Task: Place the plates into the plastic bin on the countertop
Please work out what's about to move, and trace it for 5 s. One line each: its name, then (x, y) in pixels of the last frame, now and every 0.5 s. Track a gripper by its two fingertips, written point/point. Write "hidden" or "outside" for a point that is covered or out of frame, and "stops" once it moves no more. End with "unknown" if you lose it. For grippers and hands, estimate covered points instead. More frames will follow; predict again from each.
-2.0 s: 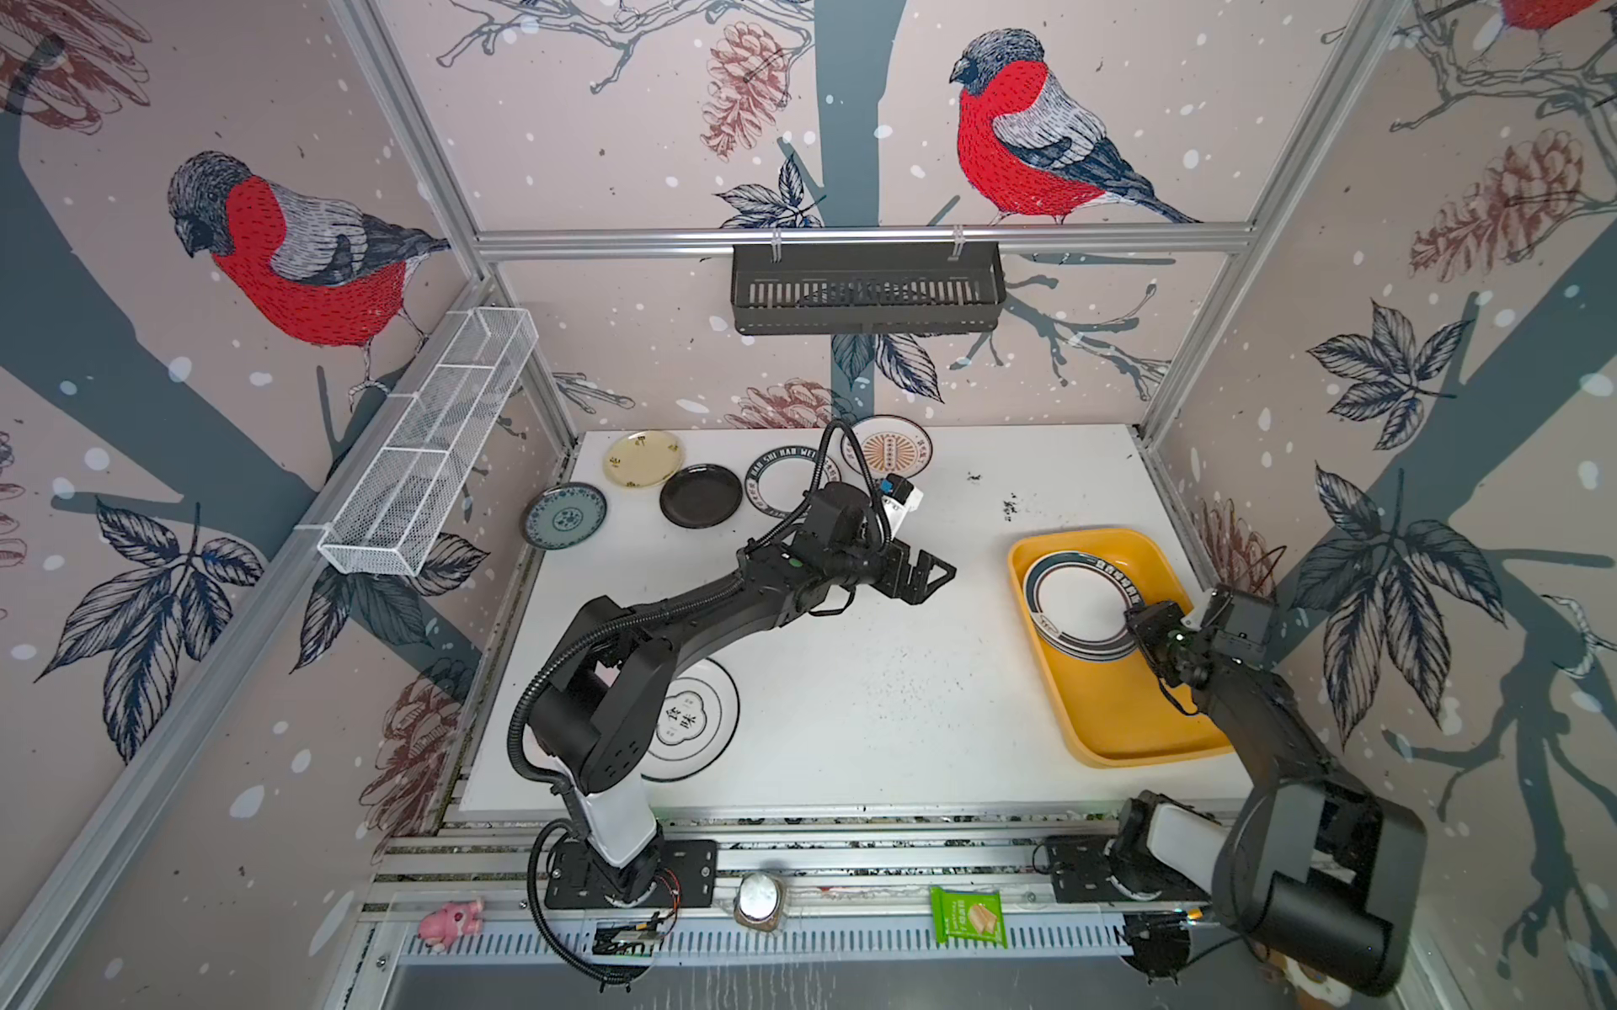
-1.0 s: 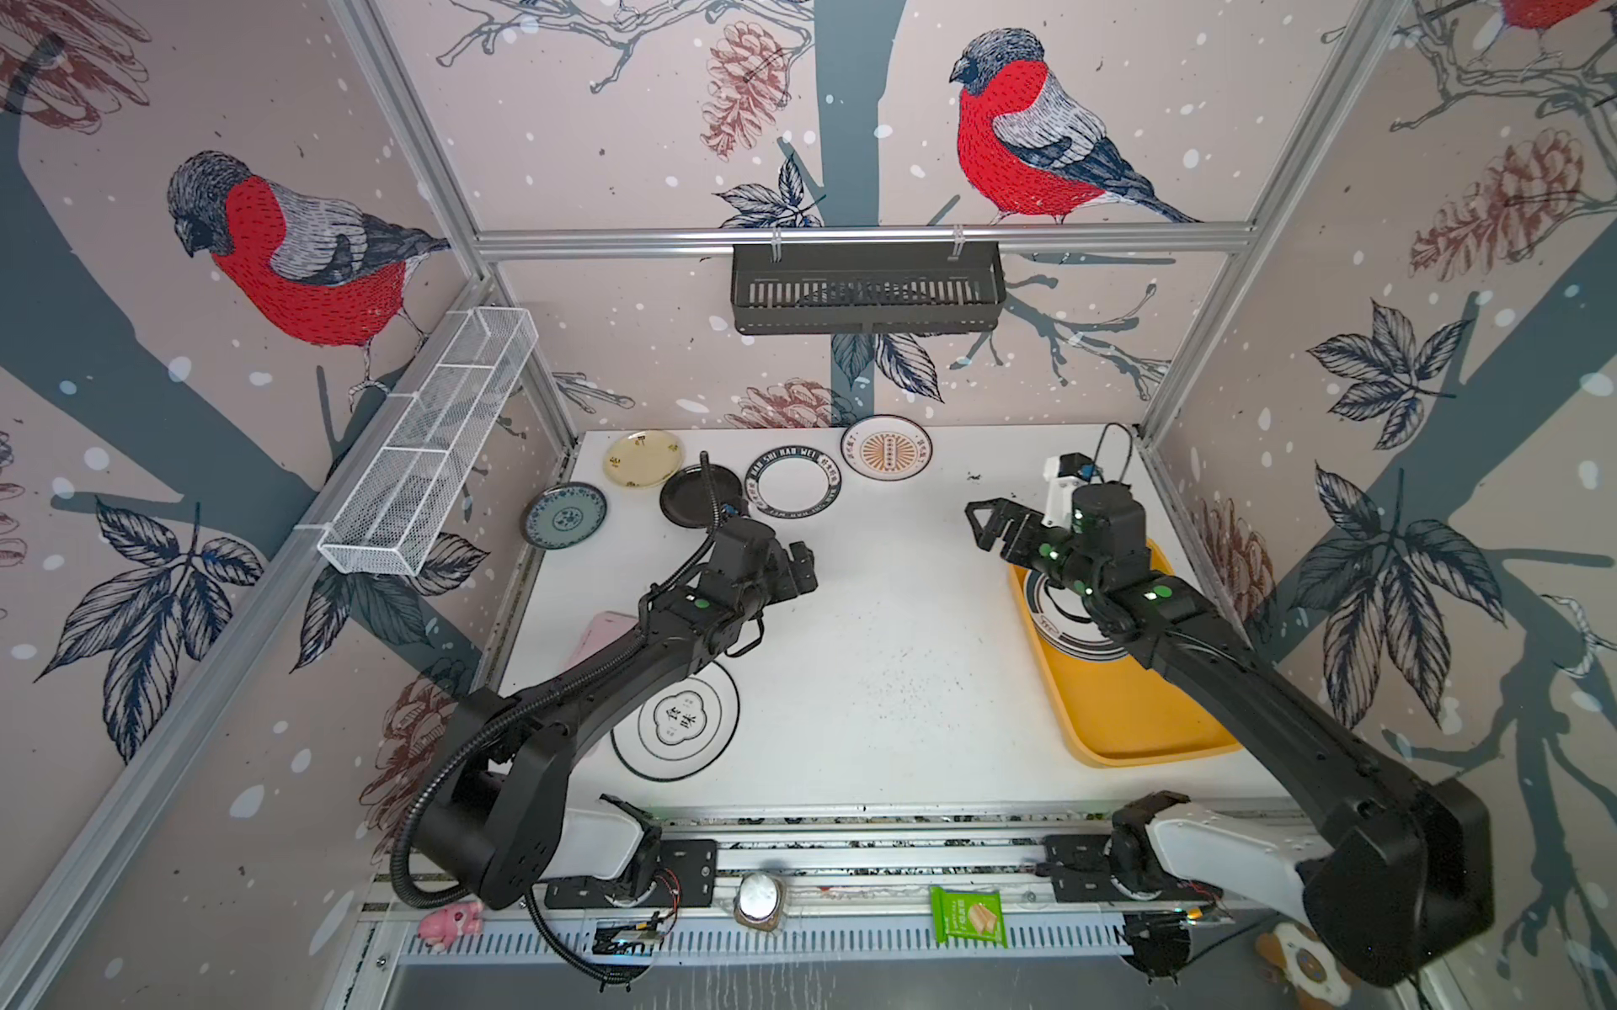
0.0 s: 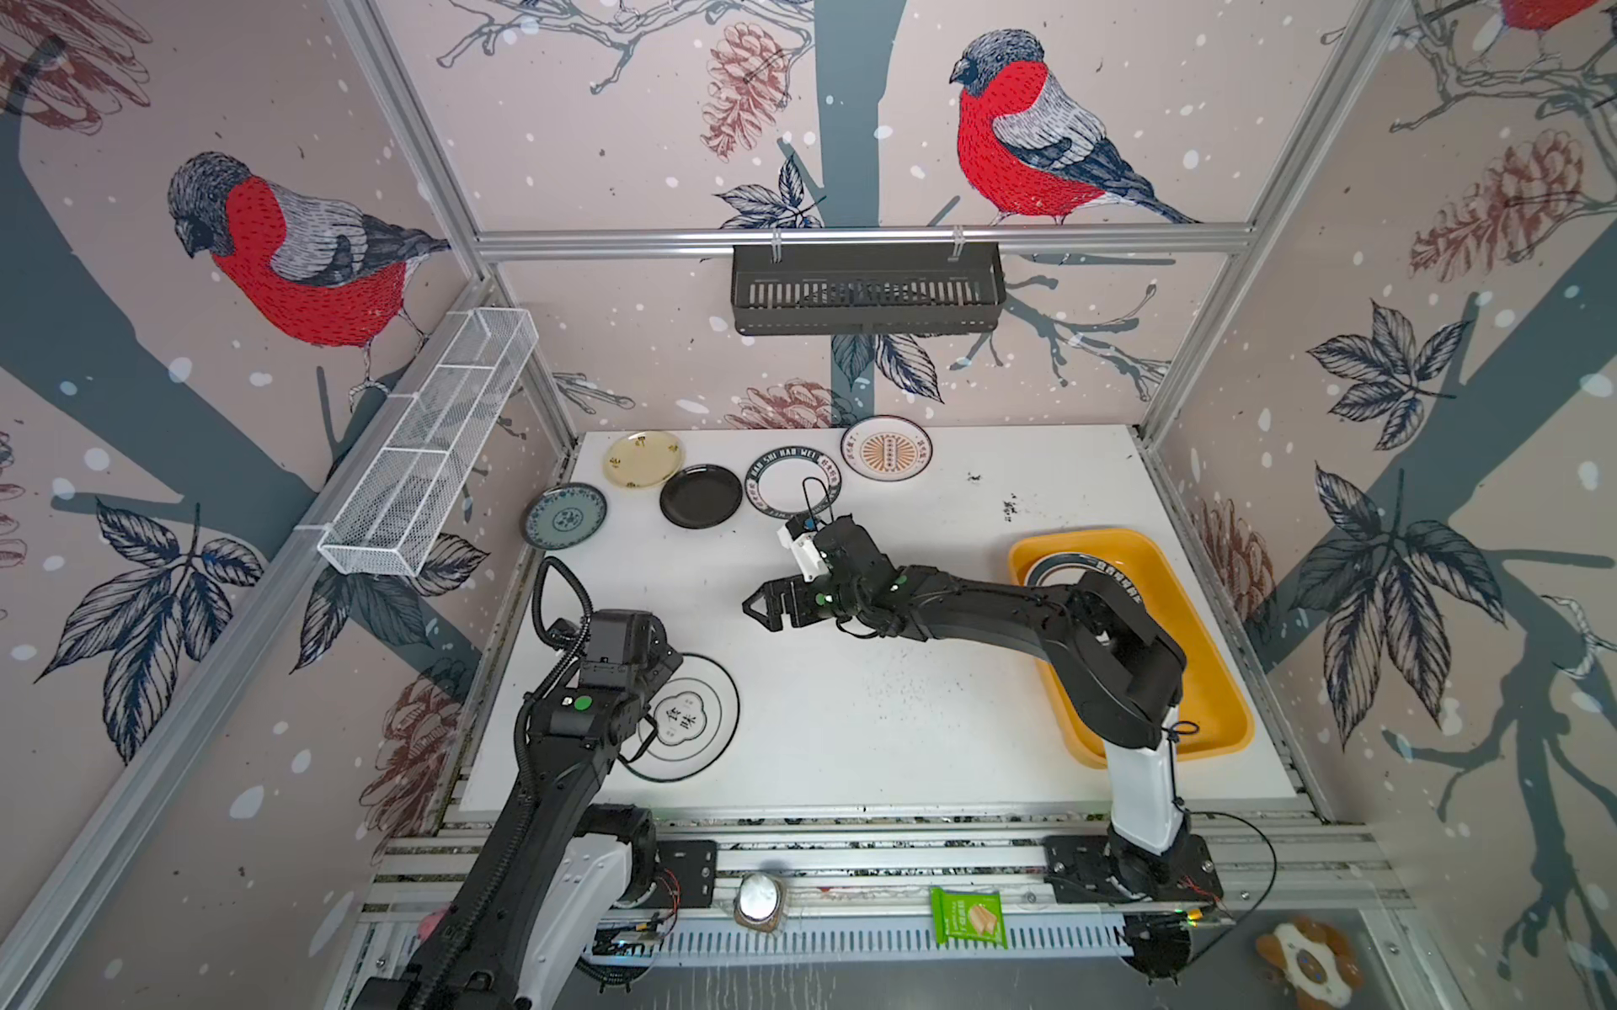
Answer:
white plate with thin black rim: (675, 717) (675, 717) (675, 717) (700, 692) (718, 674) (727, 664) (749, 642) (819, 592) (924, 537) (1061, 560) (1091, 586)
robot's left gripper: (607, 702)/(654, 648) (600, 737)/(638, 674) (615, 762)/(646, 698) (643, 720)/(670, 663) (663, 699)/(693, 648) (675, 685)/(707, 639) (672, 642)/(709, 602) (721, 575)/(766, 555) (842, 560)/(887, 573) (888, 553)/(930, 576) (890, 552)/(933, 576)
robot's right gripper: (745, 605)/(790, 594) (720, 610)/(759, 595) (713, 620)/(752, 603) (725, 635)/(761, 620) (744, 634)/(770, 628) (754, 643)/(765, 641) (783, 629)/(786, 629) (840, 576)/(843, 577) (960, 538)/(963, 540) (1113, 573)/(1116, 576) (1126, 610)/(1127, 613)

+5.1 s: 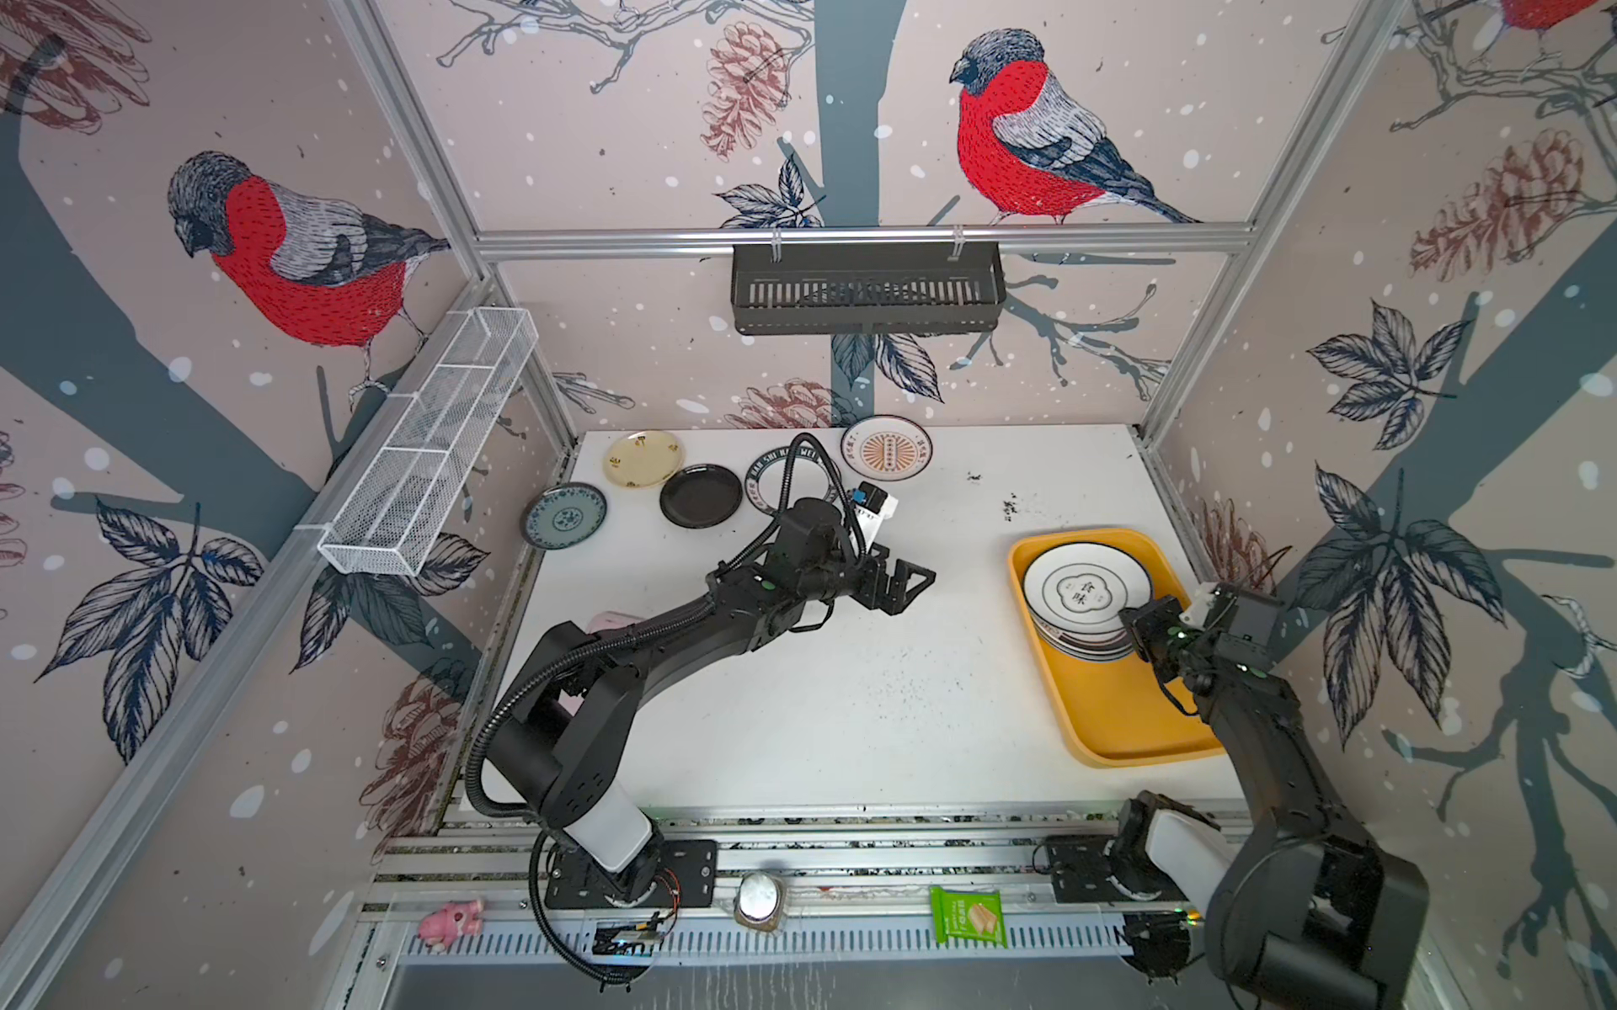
robot's left gripper: (891, 552)/(934, 577) (893, 555)/(936, 579) (891, 554)/(935, 577) (891, 551)/(935, 574) (893, 551)/(937, 573) (880, 551)/(926, 574) (810, 546)/(867, 569) (726, 544)/(788, 552) (683, 542)/(733, 528) stops
robot's right gripper: (1122, 611)/(1124, 615) (1120, 611)/(1122, 616) (1114, 612)/(1122, 630) (1113, 598)/(1136, 640) (1118, 583)/(1153, 635) (1098, 569)/(1139, 617) (1035, 538)/(1081, 577) (962, 484)/(1008, 517) (920, 453)/(957, 486) (908, 453)/(936, 485) (907, 459)/(922, 481)

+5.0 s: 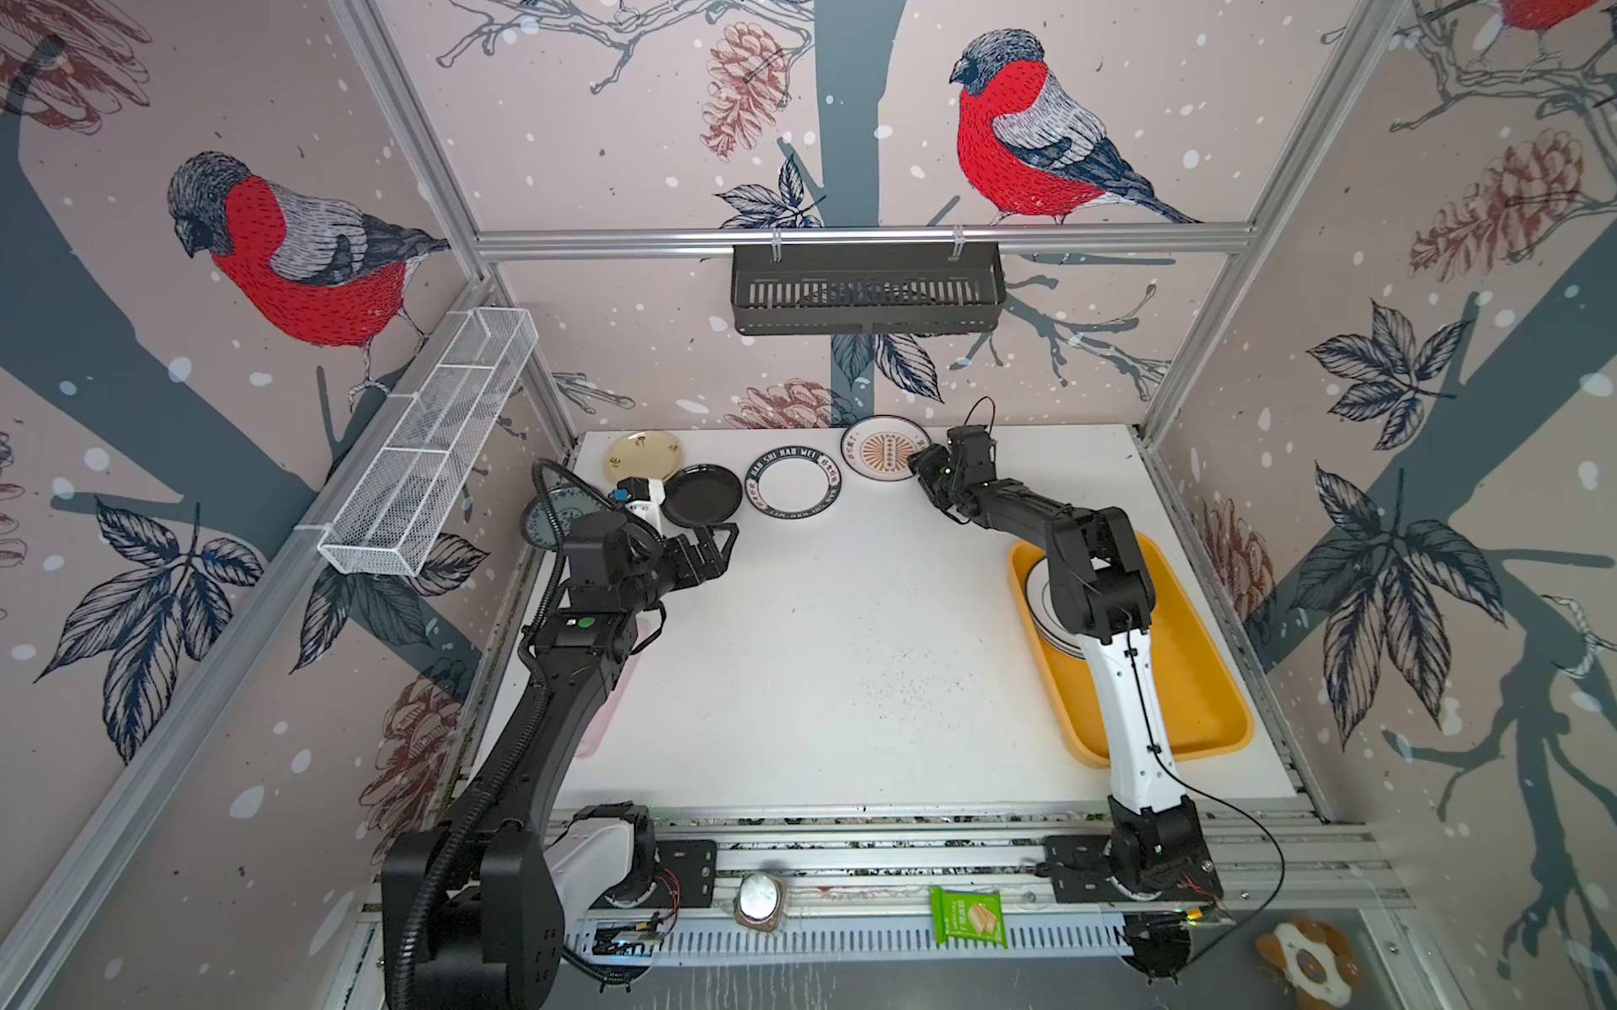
orange sunburst plate: (887, 447) (888, 452) (889, 457) (898, 475) (905, 494) (945, 518) (1009, 546) (1074, 577) (1090, 601) stops
robot's left gripper: (689, 540)/(735, 528) (688, 538)/(735, 526) (690, 538)/(736, 527) (715, 542)/(757, 535) (754, 547)/(791, 547) (806, 567)/(843, 580) (859, 615)/(897, 641) (864, 621)/(903, 650) (863, 619)/(903, 648) (861, 615)/(902, 644) (851, 611)/(895, 639)
robot's right gripper: (907, 459)/(922, 481) (910, 471)/(912, 474) (918, 475)/(919, 478) (940, 485)/(942, 487) (942, 504)/(945, 507) (981, 534)/(984, 536) (1064, 569)/(1066, 572) (1119, 606)/(1121, 609) (1133, 634)/(1134, 638) (1128, 631)/(1131, 638) (1124, 623)/(1137, 652)

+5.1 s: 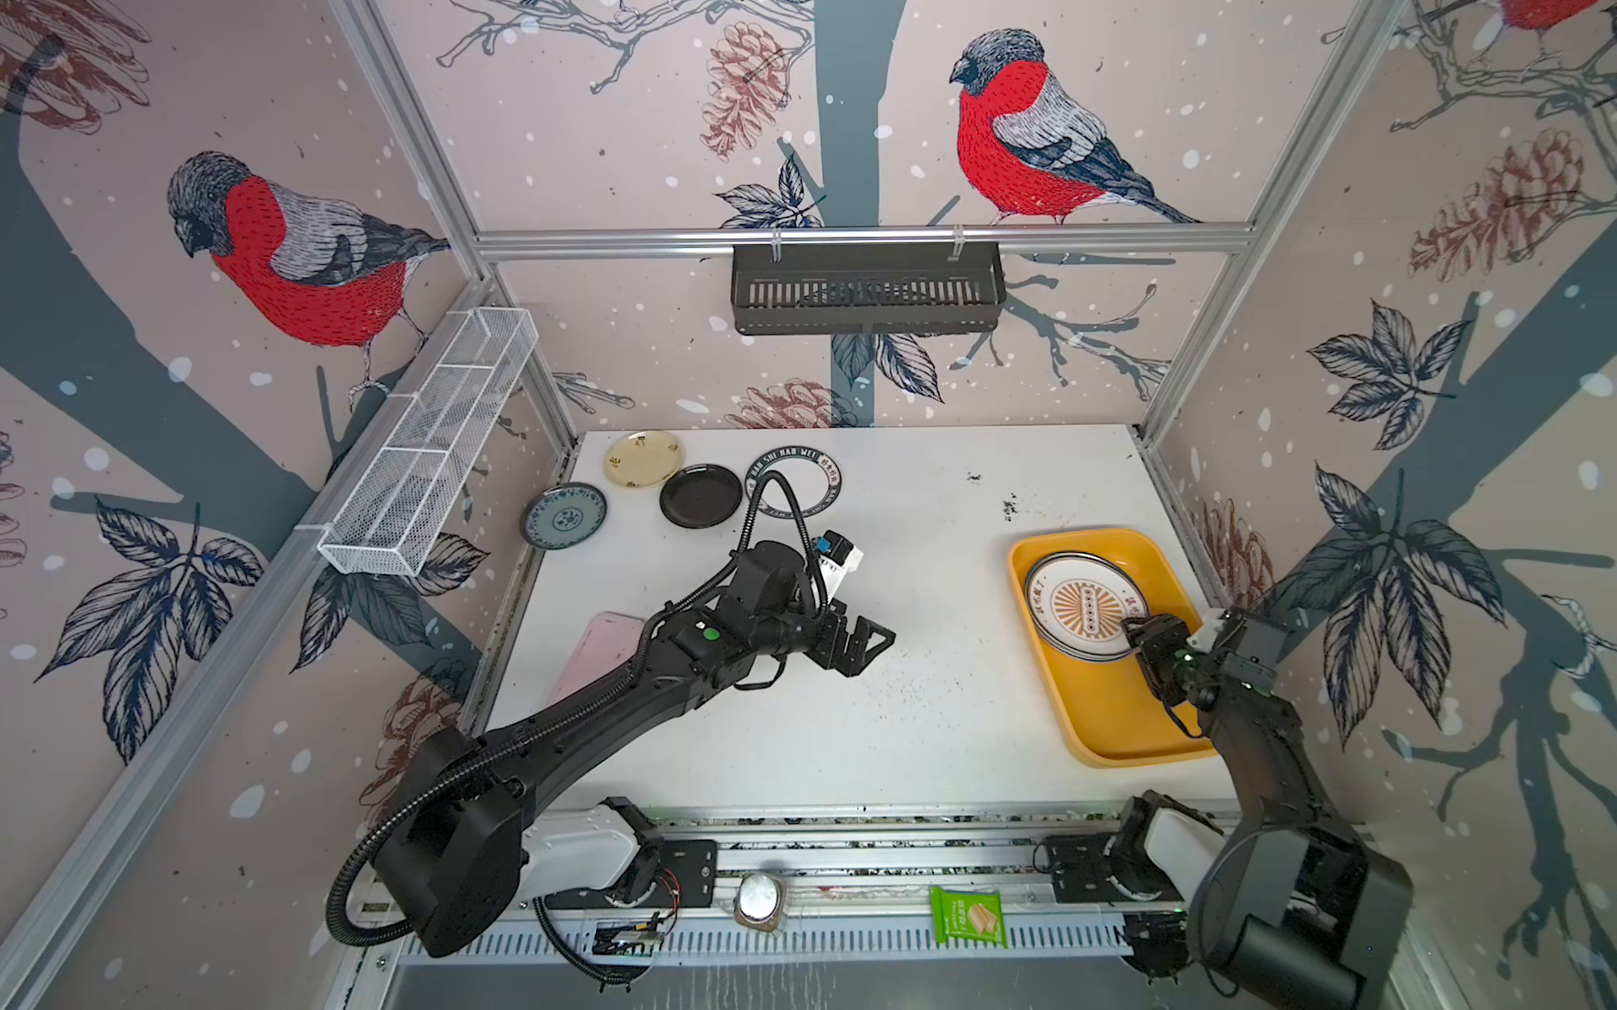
robot's left gripper: (848, 609)/(893, 638) (842, 610)/(889, 638) (840, 607)/(887, 635) (826, 598)/(877, 624) (754, 567)/(809, 570) (706, 538)/(754, 515) (736, 516)/(774, 491) (755, 521)/(783, 495) (764, 505)/(780, 488) stops
robot's right gripper: (1124, 622)/(1138, 653) (1122, 611)/(1140, 649) (1106, 600)/(1128, 639) (1121, 590)/(1148, 634) (1057, 523)/(1100, 561) (960, 494)/(1003, 517) (855, 497)/(896, 504) (838, 494)/(882, 497) (848, 481)/(893, 489) (871, 483)/(916, 497) (919, 485)/(960, 508)

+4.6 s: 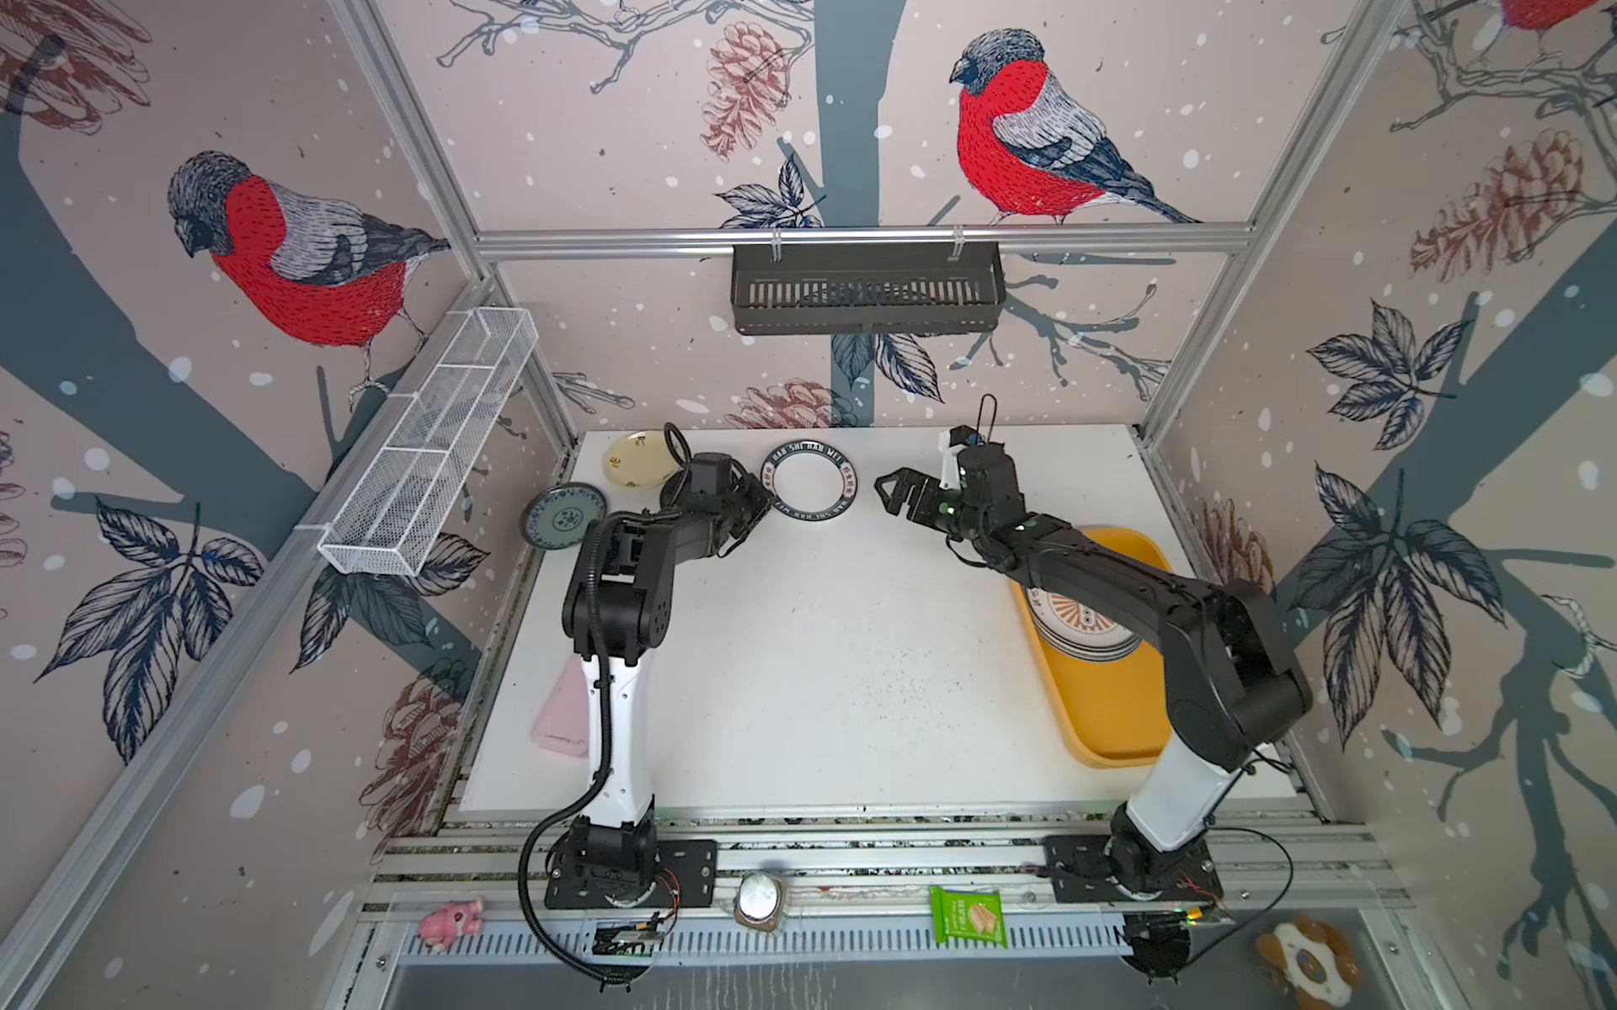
plate with green lettered rim: (808, 480) (814, 482) (875, 520) (906, 541) (914, 547) (928, 543) (1008, 545) (1061, 552) (1072, 569) (1084, 587) (1088, 594)
robot's left gripper: (770, 496)/(772, 494) (772, 498)/(774, 496) (823, 525)/(825, 524) (853, 547)/(855, 546) (857, 548)/(858, 547) (849, 540)/(869, 533) (802, 512)/(845, 517) (783, 509)/(835, 526) (795, 519)/(844, 539) stops
robot's right gripper: (877, 482)/(921, 498) (929, 491)/(970, 516) (971, 542)/(1003, 566) (963, 573)/(982, 586) (967, 569)/(972, 572) (971, 560)/(973, 562) (1052, 556)/(1054, 558) (1123, 599)/(1125, 602) (1131, 624)/(1133, 627) stops

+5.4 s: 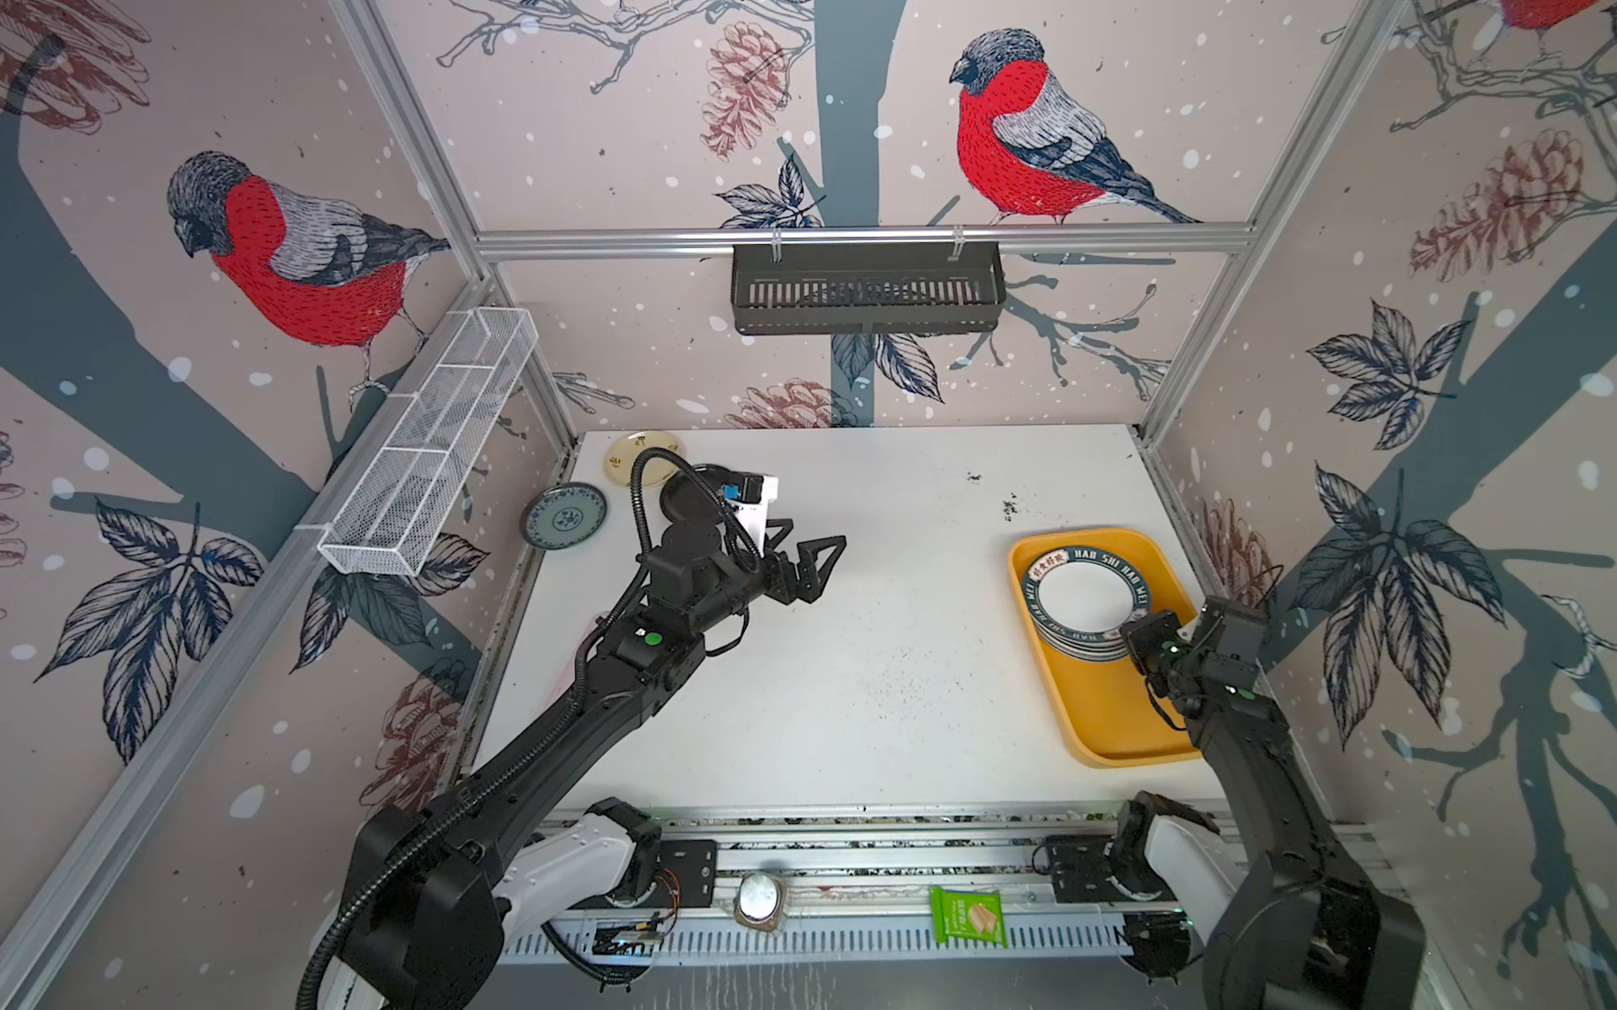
robot's left gripper: (794, 522)/(844, 540) (794, 522)/(844, 540) (794, 522)/(843, 540) (794, 522)/(843, 540) (794, 522)/(844, 539) (784, 519)/(836, 533) (764, 517)/(819, 524) (704, 510)/(762, 503) (645, 518)/(701, 497) (625, 518)/(678, 491) (645, 522)/(688, 491)
robot's right gripper: (1127, 626)/(1129, 629) (1124, 627)/(1126, 632) (1121, 626)/(1129, 643) (1118, 616)/(1134, 651) (1117, 602)/(1143, 657) (1123, 585)/(1150, 639) (1042, 524)/(1079, 565) (935, 491)/(977, 514) (841, 495)/(880, 504) (767, 521)/(801, 523) (758, 542)/(797, 533)

